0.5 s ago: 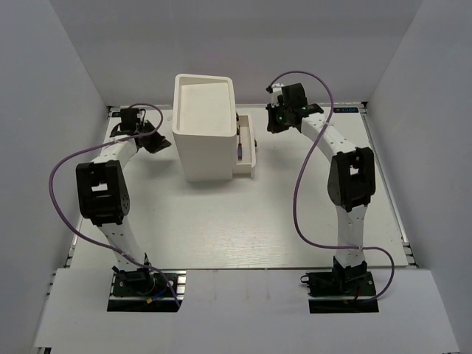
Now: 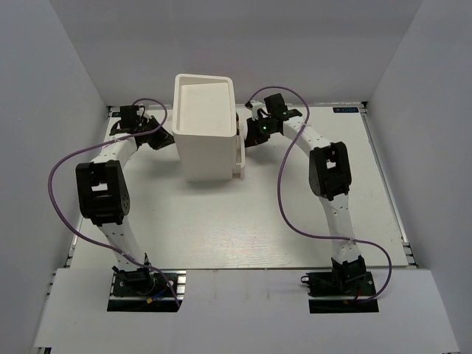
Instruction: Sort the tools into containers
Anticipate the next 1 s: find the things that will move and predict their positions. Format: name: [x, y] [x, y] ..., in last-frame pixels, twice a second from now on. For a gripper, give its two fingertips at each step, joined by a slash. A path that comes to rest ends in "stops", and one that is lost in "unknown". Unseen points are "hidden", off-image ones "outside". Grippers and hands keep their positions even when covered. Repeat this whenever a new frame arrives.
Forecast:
robot's left gripper: [177, 140]/[177, 140] [175, 149]/[179, 145] [156, 139]/[156, 139]
robot's right gripper: [244, 146]/[244, 146] [236, 147]/[236, 147] [270, 155]/[288, 147]

